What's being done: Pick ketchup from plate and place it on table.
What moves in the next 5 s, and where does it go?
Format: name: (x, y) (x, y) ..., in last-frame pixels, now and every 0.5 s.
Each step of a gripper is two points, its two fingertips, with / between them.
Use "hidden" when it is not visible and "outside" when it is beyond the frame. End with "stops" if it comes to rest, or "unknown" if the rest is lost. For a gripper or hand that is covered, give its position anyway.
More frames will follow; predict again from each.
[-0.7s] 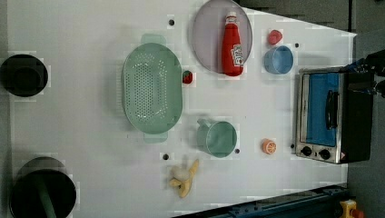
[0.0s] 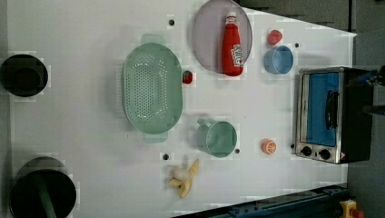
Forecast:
red ketchup bottle: (232, 47) (232, 47) (232, 47) (232, 47) (233, 45) (235, 43) (239, 45) (269, 46) (301, 59) (314, 83) (273, 109)
black robot gripper: (351, 83)/(363, 110) (281, 74)/(299, 91) (253, 65)/(274, 74) (237, 55)/(257, 58) (231, 50)/(251, 53) (225, 46)/(244, 48) (227, 48)/(244, 50) (254, 47)/(272, 49) (287, 58)/(304, 61) (300, 83)/(317, 86) (260, 108)/(276, 111)

